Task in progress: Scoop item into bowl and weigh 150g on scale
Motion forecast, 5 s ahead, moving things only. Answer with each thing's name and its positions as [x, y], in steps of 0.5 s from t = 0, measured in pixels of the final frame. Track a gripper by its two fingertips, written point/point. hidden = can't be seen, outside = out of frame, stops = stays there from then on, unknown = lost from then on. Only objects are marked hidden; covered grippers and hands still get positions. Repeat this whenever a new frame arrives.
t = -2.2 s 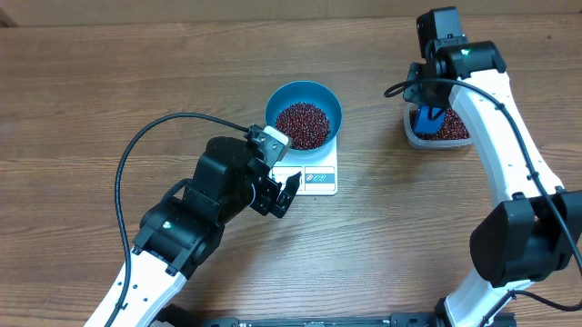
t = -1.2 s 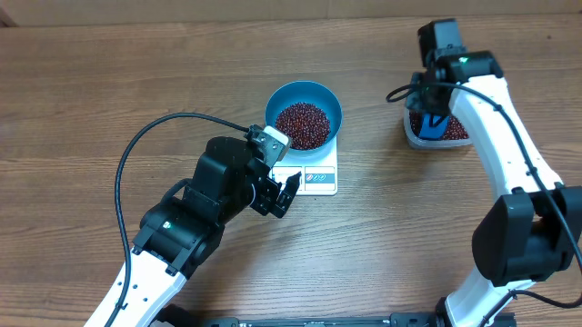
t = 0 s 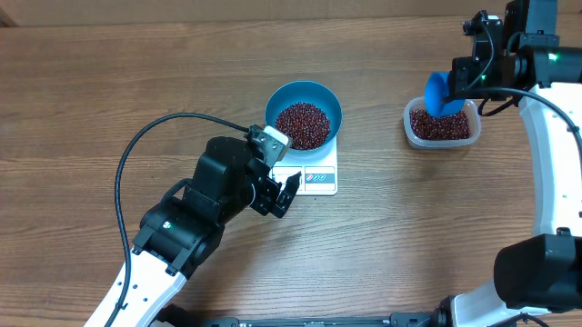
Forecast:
blue measuring scoop: [448, 95] [455, 110] [459, 120] [451, 122] [443, 120] [458, 113] [467, 107] [456, 93] [440, 76] [369, 75] [330, 91]
robot's right gripper: [452, 80]/[452, 80] [455, 91]/[455, 91] [460, 101]/[460, 101] [452, 106]/[452, 106] [440, 103]/[440, 103] [461, 94]/[461, 94] [469, 85]/[469, 85] [463, 85]/[463, 85] [445, 59]/[445, 59] [361, 61]/[361, 61] [329, 76]/[329, 76]

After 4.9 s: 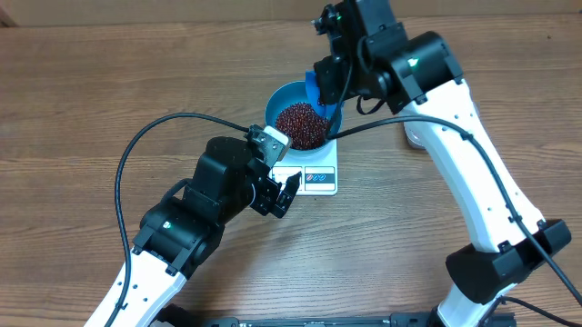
blue measuring scoop: [327, 93] [338, 87] [340, 92] [342, 98] [343, 101] stops
robot's right gripper: [327, 78]/[327, 78] [335, 71]/[335, 71] [338, 70]/[338, 70] [339, 74]/[339, 74] [334, 83]/[334, 83] stops

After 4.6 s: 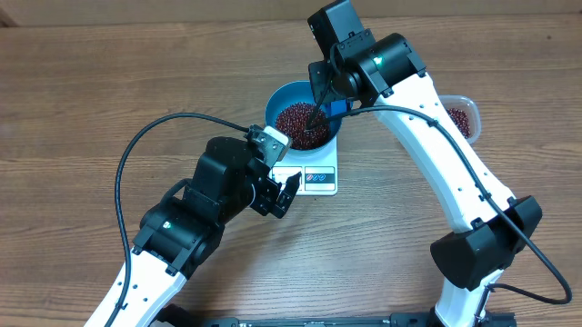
blue measuring scoop: [340, 103] [340, 103] [340, 104] [340, 104] [333, 94] [381, 96] [444, 101] [465, 105] [460, 106] [452, 106] [444, 105]
robot's right gripper: [332, 81]/[332, 81] [333, 82]/[333, 82] [332, 83]/[332, 83] [332, 83]/[332, 83] [323, 78]/[323, 78] [391, 64]/[391, 64] [453, 76]/[453, 76] [456, 84]/[456, 84] [464, 78]/[464, 78] [449, 75]/[449, 75] [449, 78]/[449, 78]

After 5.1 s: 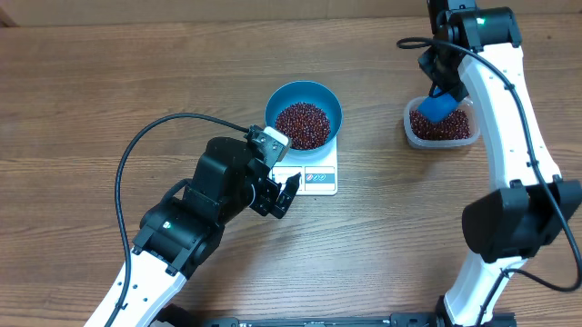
blue measuring scoop: [443, 105] [443, 108] [443, 113] [440, 121] [439, 123] [445, 127] [450, 130] stops
robot's right gripper: [449, 82]/[449, 82] [452, 92]/[452, 92] [445, 86]/[449, 90] [441, 94]/[452, 106] [439, 99]/[458, 116] [447, 115]/[477, 132] [445, 115]/[478, 132] [442, 93]/[476, 115] [437, 80]/[492, 96] [427, 112]/[484, 111] [427, 113]/[484, 110]

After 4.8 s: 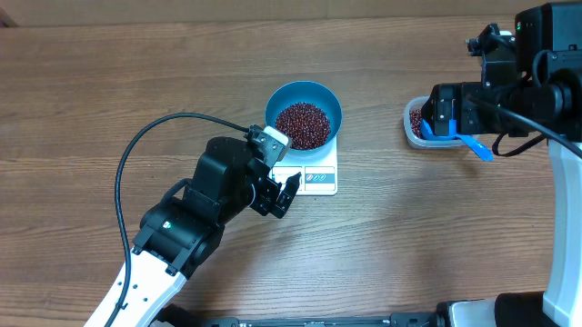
robot's left gripper: [255, 148]/[298, 176] [255, 148]/[298, 176] [258, 151]/[299, 178] [262, 151]/[303, 170] [256, 165]/[297, 183] [258, 160]/[299, 177] [262, 131]/[304, 150] [261, 131]/[304, 150] [260, 133]/[303, 153] [261, 135]/[303, 155] [255, 149]/[297, 169]

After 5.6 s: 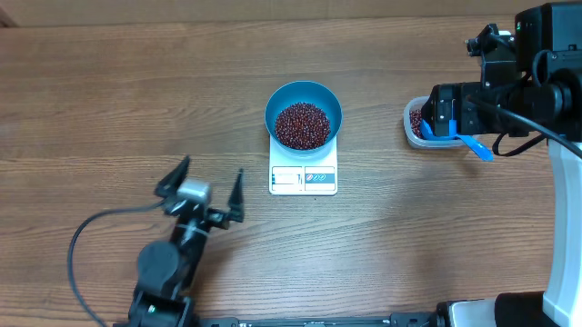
robot's left gripper: [191, 158]/[241, 171] [156, 178]/[209, 184] [164, 189]/[213, 194] stops
robot's right gripper: [427, 113]/[484, 110] [427, 113]/[484, 110] [427, 113]/[484, 110] [427, 113]/[484, 110] [427, 113]/[484, 110] [421, 74]/[480, 66] [403, 46]/[462, 31] [390, 89]/[446, 64] [387, 175]/[436, 152] [391, 190]/[438, 174] [406, 187]/[455, 177]

